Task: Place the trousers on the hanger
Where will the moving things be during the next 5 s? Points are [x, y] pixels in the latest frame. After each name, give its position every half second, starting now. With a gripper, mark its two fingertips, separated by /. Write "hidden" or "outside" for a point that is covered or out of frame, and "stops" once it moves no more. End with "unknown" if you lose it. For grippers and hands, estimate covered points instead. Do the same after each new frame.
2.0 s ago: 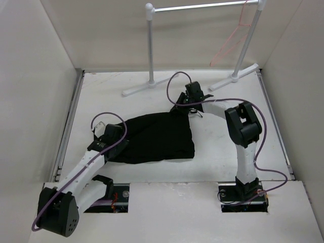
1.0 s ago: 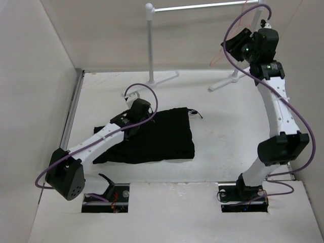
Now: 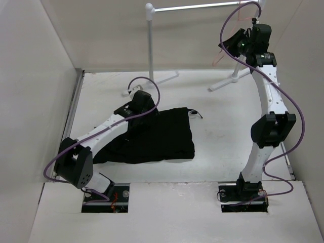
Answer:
pink wire hanger: [233, 35] [224, 56] [212, 91] [210, 105] [211, 110] [211, 115] [211, 116] [201, 125] [193, 136] [189, 137] [178, 135]
robot's left gripper: [149, 117]/[158, 112] [162, 82]/[170, 78] [196, 91]/[204, 90] [202, 98]/[209, 97] [209, 98]/[211, 98] [209, 104]/[213, 103] [211, 105]/[212, 105] [196, 114]/[197, 114] [187, 125]/[188, 124] [185, 127]/[186, 127] [169, 125]/[170, 124]
robot's right gripper: [220, 45]/[220, 45] [212, 69]/[212, 69] [203, 109]/[204, 109] [201, 117]/[201, 117] [201, 122]/[201, 122] [203, 124]/[203, 124] [204, 124]/[204, 124] [210, 123]/[210, 123] [194, 130]/[197, 132] [184, 133]/[189, 135] [187, 130]/[187, 130]

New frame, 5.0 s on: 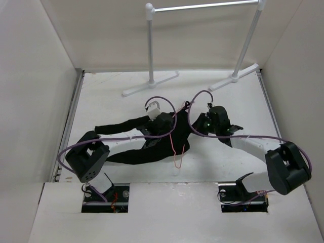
black trousers: [149, 138] [151, 137] [159, 135] [160, 134] [162, 123] [165, 101] [178, 110] [168, 106] [170, 94] [195, 67] [217, 66]
pink wire hanger: [177, 135] [173, 136] [158, 134] [155, 131] [157, 117] [164, 89] [171, 98] [167, 95] [171, 78] [201, 43] [221, 38]
robot's left gripper: [169, 125]/[170, 124] [166, 127]/[167, 127] [146, 126]/[147, 126] [149, 120]/[150, 120] [150, 109]/[152, 108] [160, 69]/[162, 68] [171, 80]/[172, 80] [168, 80]/[174, 79] [149, 66]/[171, 63] [128, 76]/[149, 70] [129, 92]/[148, 86]
robot's right gripper: [187, 130]/[187, 130] [189, 128]/[189, 128] [199, 125]/[199, 125] [199, 125]/[204, 130] [201, 118]/[210, 124] [183, 97]/[191, 96] [162, 103]/[167, 103] [163, 106]/[163, 106] [166, 89]/[166, 89] [195, 44]/[195, 44] [212, 42]/[212, 42]

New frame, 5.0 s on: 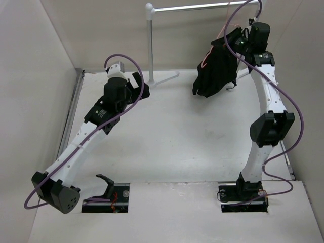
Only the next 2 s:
robot's left gripper: [129, 92]/[148, 86] [134, 97]/[152, 90] [137, 103]/[155, 96] [148, 120]/[166, 115] [141, 133]/[159, 126]
robot's right gripper: [212, 42]/[212, 42] [212, 39]/[217, 47] [223, 55]/[231, 66] [214, 122]/[225, 133] [205, 137]/[217, 145]

